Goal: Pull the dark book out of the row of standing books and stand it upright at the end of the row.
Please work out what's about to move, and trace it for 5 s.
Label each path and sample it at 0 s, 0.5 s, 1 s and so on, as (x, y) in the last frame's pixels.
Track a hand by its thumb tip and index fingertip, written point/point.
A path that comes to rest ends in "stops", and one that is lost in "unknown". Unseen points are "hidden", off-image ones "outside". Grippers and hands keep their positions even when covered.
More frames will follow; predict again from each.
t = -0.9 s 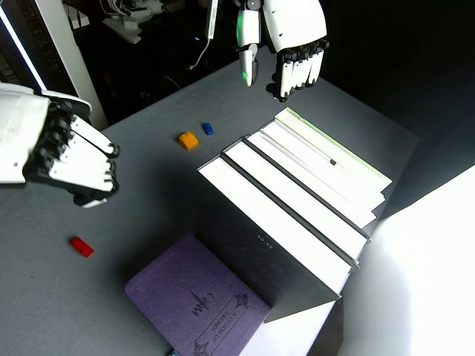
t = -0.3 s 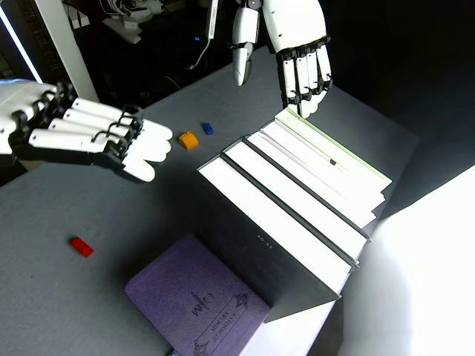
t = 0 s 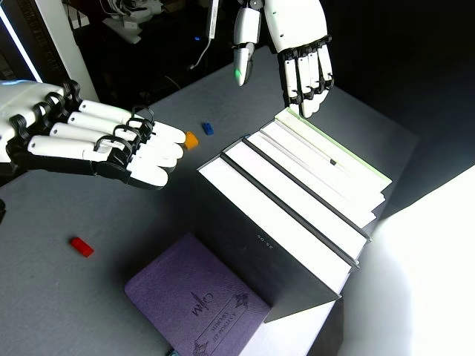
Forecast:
dark hardcover book: (273, 224) (273, 224) (273, 224) (273, 224) (273, 224) (270, 220) (255, 200) (241, 182) (228, 171) (215, 167) (209, 173)
left white robot hand: (82, 126)/(184, 138) (93, 119)/(204, 96) (93, 104)/(203, 78) (122, 119)/(220, 132) (166, 129)/(259, 152) (167, 123)/(254, 142) (134, 107)/(225, 125) (118, 86)/(204, 108) (107, 79)/(188, 101) (100, 90)/(173, 111) (97, 113)/(165, 136)

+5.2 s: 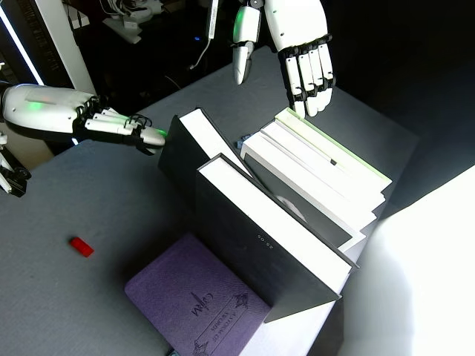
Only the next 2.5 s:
dark hardcover book: (207, 176) (204, 180) (202, 184) (199, 188) stops
left white robot hand: (96, 122)/(162, 145) (95, 110)/(155, 137) (94, 98)/(149, 129) (93, 85)/(142, 120) (106, 105)/(111, 154) (111, 102)/(106, 139)
right white robot hand: (238, 84)/(301, 118) (238, 84)/(300, 118) (239, 84)/(300, 117) (239, 84)/(299, 117) (244, 85)/(281, 96) (247, 85)/(275, 89)

